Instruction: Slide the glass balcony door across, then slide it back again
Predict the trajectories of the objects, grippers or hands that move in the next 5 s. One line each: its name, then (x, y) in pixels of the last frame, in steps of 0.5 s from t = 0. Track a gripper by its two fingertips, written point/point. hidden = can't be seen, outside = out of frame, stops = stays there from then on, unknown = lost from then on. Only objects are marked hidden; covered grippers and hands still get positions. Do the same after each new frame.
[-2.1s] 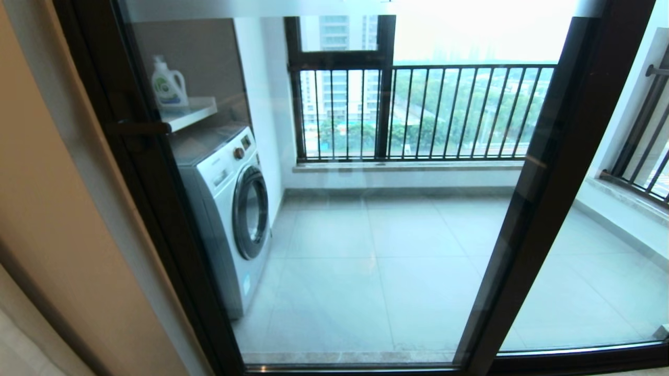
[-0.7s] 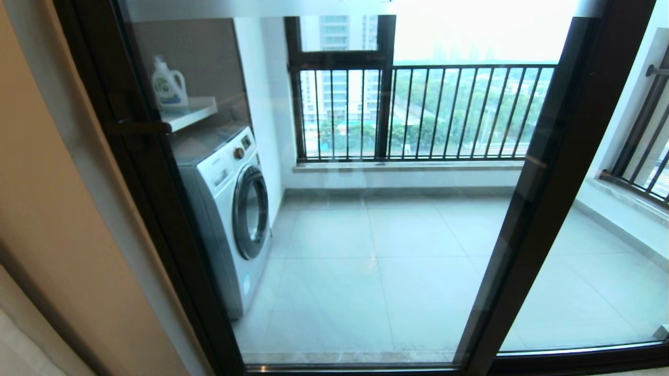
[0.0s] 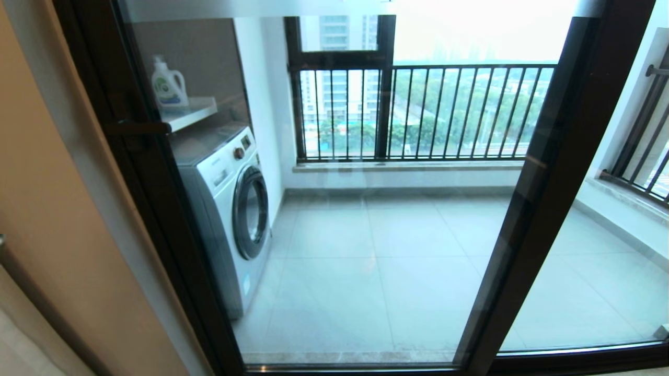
left gripper: outside (107, 61)/(102, 53) (120, 78)/(116, 71) (135, 96)/(131, 91) (144, 115)/(140, 109) (152, 130)/(148, 125) (149, 123)/(146, 118) (142, 100)/(138, 94) (163, 117)/(158, 111) (164, 123)/(160, 118) (166, 143)/(162, 138)

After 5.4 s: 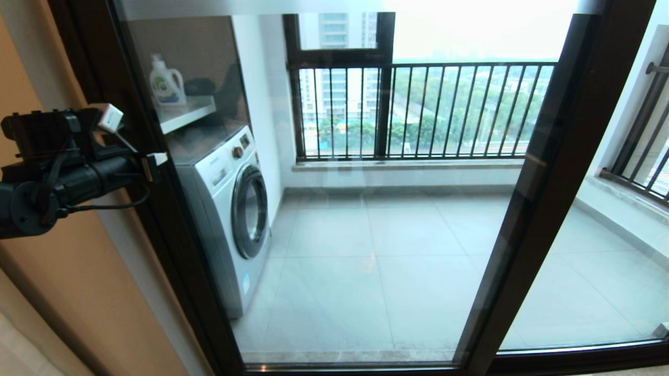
left gripper: (167, 159)/(164, 154) (155, 166)/(151, 161) (144, 168)/(141, 163) (140, 156)/(137, 150) (143, 140)/(139, 135) (89, 136)/(86, 130) (90, 145)/(87, 139) (100, 145)/(96, 139) (115, 147)/(110, 141) (125, 140)/(121, 135) (126, 138)/(122, 133)

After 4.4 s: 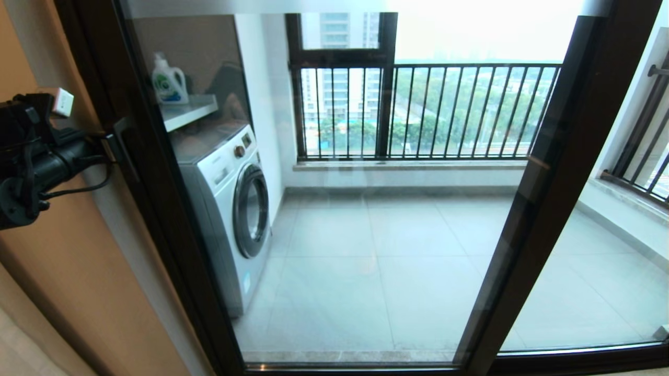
black-framed sliding glass door: (355, 180) (358, 180) (358, 180) (358, 180) (358, 180) (360, 180) (385, 181) (431, 183) (479, 186) (517, 187) (538, 190)
left gripper: (124, 140)/(120, 135) (126, 139)/(122, 134) (125, 137)/(121, 132) (126, 137)/(122, 132) (126, 137)/(122, 132) (130, 136)/(126, 131) (164, 133)/(159, 127) (218, 133)/(215, 126) (254, 134)/(251, 128) stops

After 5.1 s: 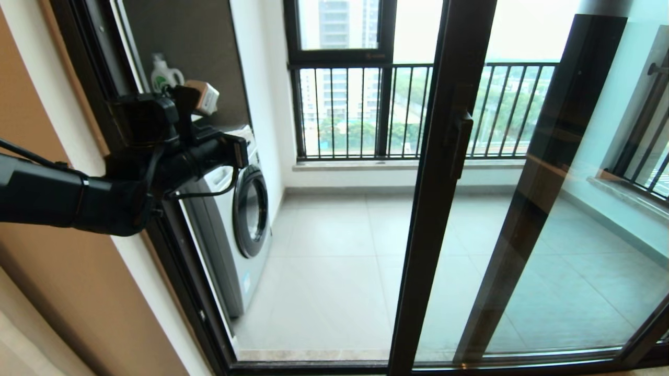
black-framed sliding glass door: (542, 190) (554, 192) (561, 194) stops
left gripper: (252, 137)/(249, 129) (200, 139)/(197, 131) outside outside outside outside outside outside outside outside outside
right gripper: outside outside outside outside outside outside outside outside outside (580, 158)/(583, 150) (493, 128)/(496, 123)

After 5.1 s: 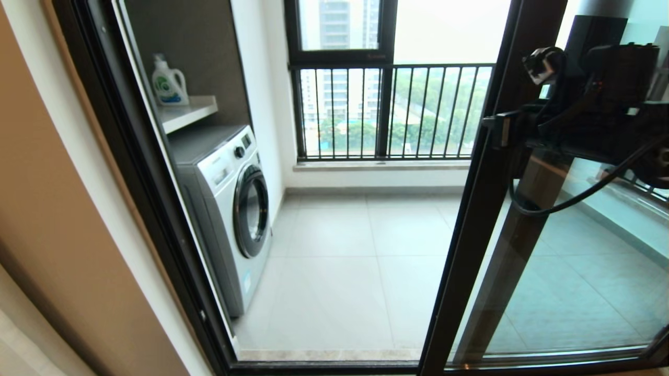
black-framed sliding glass door: (563, 194) (563, 194) (563, 194) (565, 195) (570, 196) (584, 199) (594, 203) stops
right gripper: (481, 124)/(483, 119) (460, 119)/(462, 114) (460, 120)/(462, 115) (464, 122)/(466, 117) (477, 125)/(480, 119) (509, 121)/(511, 116) (516, 119)/(518, 114) (523, 119)/(525, 114) (548, 120)/(550, 115) (555, 125)/(557, 120) (556, 124)/(558, 119)

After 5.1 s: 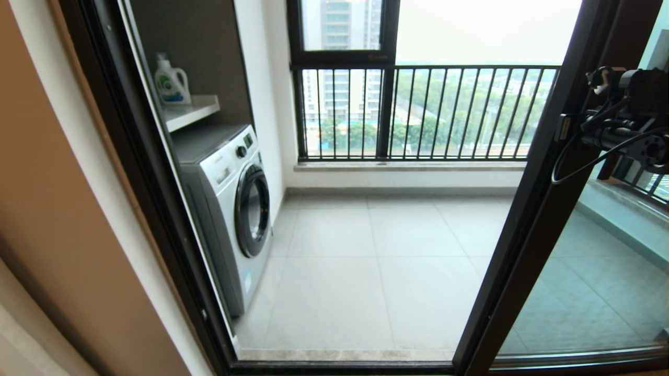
right gripper: (556, 124)/(558, 119) (546, 124)/(548, 118) (559, 133)/(561, 128) (591, 150)/(593, 144) outside outside outside outside outside (635, 146)/(637, 140) (600, 142)/(602, 136)

